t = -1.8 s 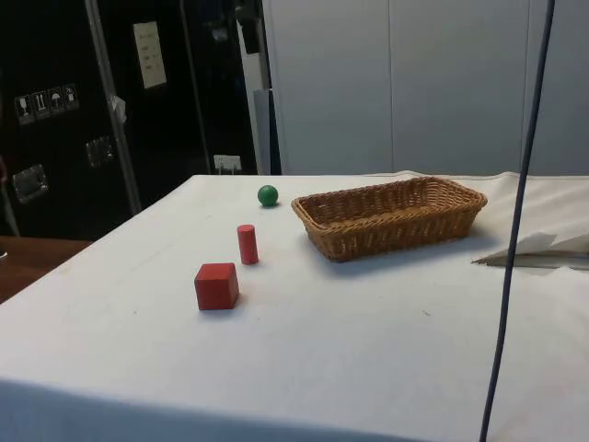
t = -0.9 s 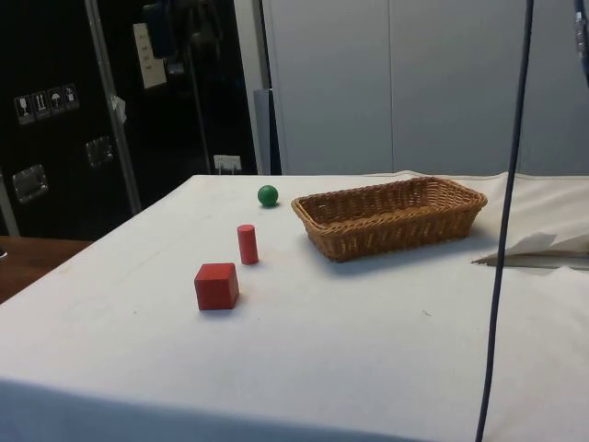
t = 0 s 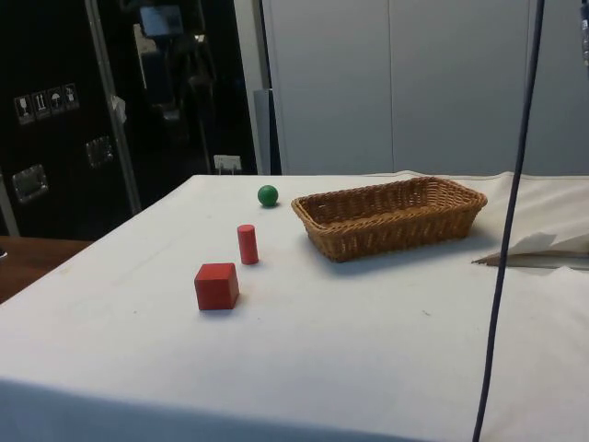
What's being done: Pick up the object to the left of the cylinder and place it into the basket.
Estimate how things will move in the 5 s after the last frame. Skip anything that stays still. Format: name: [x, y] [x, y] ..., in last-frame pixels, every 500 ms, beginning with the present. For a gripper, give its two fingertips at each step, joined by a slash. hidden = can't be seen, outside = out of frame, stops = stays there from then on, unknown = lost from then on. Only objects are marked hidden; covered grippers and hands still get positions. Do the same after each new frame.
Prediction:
red cube: [217, 285] [217, 285] [217, 285] [217, 285] [217, 285] [217, 285] [217, 285] [217, 285] [210, 267] [211, 241] [218, 213]
black two-finger gripper: [179, 142]/[206, 118] [183, 174]/[209, 148] [186, 214]/[210, 185] [190, 245]/[212, 216] [194, 270]/[215, 241] [199, 289]/[218, 259] [207, 296]/[221, 271] [211, 298]/[223, 277] [204, 281]/[217, 260] [204, 255]/[216, 234] [213, 226]/[224, 206]

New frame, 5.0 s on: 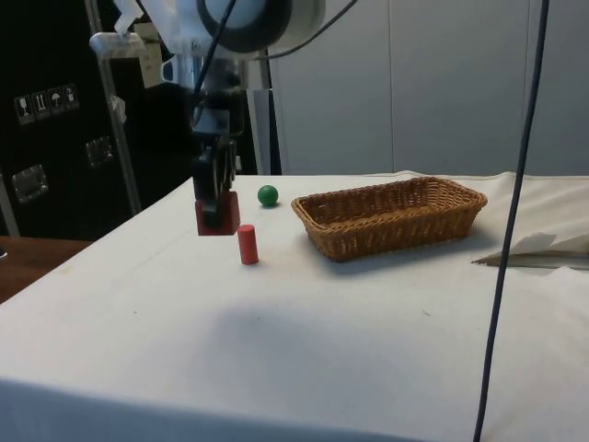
red cube: [218, 213] [237, 199] [256, 187] [284, 185] [313, 184] [335, 182] [345, 180] [354, 187] [362, 197] [370, 206] [371, 208]
black two-finger gripper: [213, 226]/[224, 206] [232, 210]/[241, 192] [253, 197]/[260, 180] [283, 196]/[285, 179] [313, 193]/[312, 177] [335, 190]/[332, 174] [348, 188]/[342, 173] [357, 195]/[350, 180] [366, 205]/[358, 189] [375, 215]/[365, 198] [377, 219]/[362, 193]

